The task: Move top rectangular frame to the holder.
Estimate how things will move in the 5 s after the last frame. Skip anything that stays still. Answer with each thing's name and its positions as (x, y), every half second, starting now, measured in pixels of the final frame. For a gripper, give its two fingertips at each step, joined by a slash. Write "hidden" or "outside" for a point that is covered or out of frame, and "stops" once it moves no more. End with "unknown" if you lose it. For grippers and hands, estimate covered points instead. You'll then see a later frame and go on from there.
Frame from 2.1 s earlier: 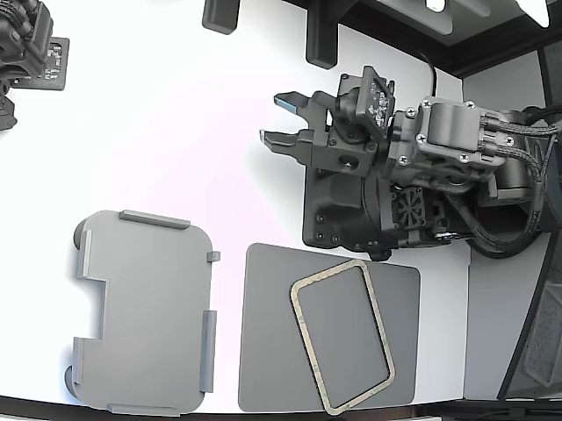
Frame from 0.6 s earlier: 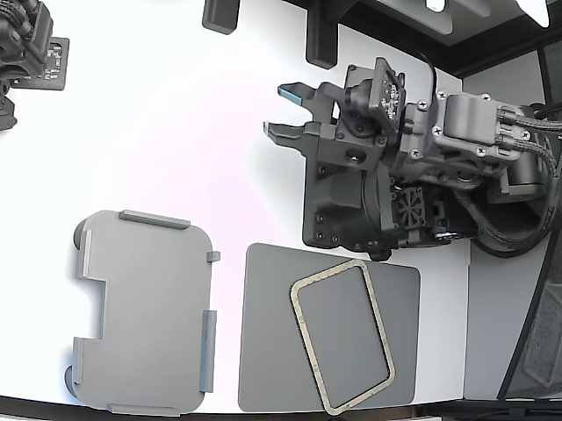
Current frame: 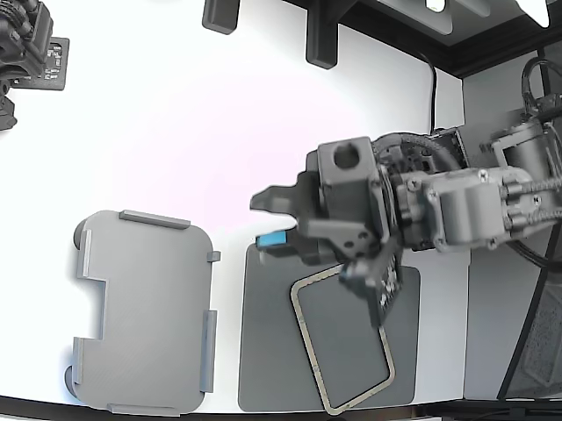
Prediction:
beige rectangular frame: (343, 335) (343, 335) (343, 335) (343, 335) (343, 335) (343, 335) (343, 335) (343, 335) (343, 339) (343, 347) (314, 369)
robot gripper: (257, 242)/(251, 203) (324, 369)/(310, 359) (341, 409)/(330, 408) (333, 397)/(321, 399) (330, 389)/(317, 393) (327, 387)/(313, 392) (323, 383)/(309, 388) (318, 378)/(308, 381) (316, 380)/(310, 382) (318, 387)/(313, 389) (292, 386)/(288, 380)

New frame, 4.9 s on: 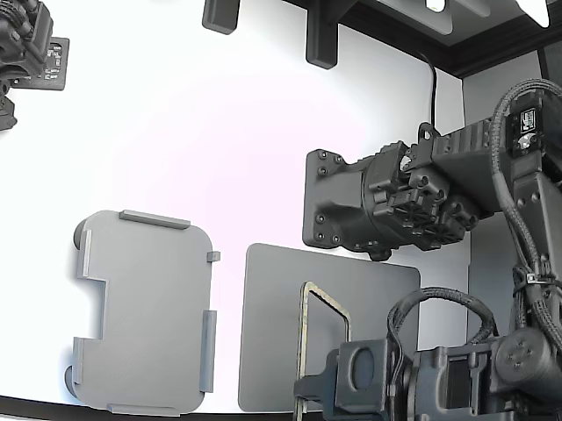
beige rectangular frame: (323, 369) (277, 367) (266, 375) (188, 335) (151, 312) stops
robot gripper: (298, 391)/(294, 387) (267, 363)/(263, 353) (263, 340)/(257, 326) (223, 306)/(219, 304) (203, 291)/(200, 293) (202, 289)/(198, 292) stops

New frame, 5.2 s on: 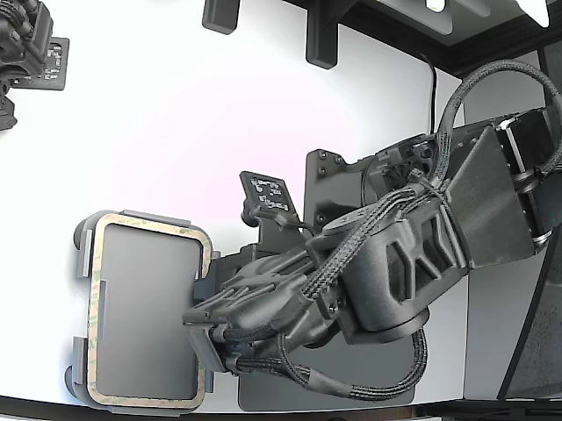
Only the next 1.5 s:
robot gripper: (197, 287)/(193, 289) (200, 285)/(191, 291) (212, 256)/(193, 269) (255, 151)/(238, 182)

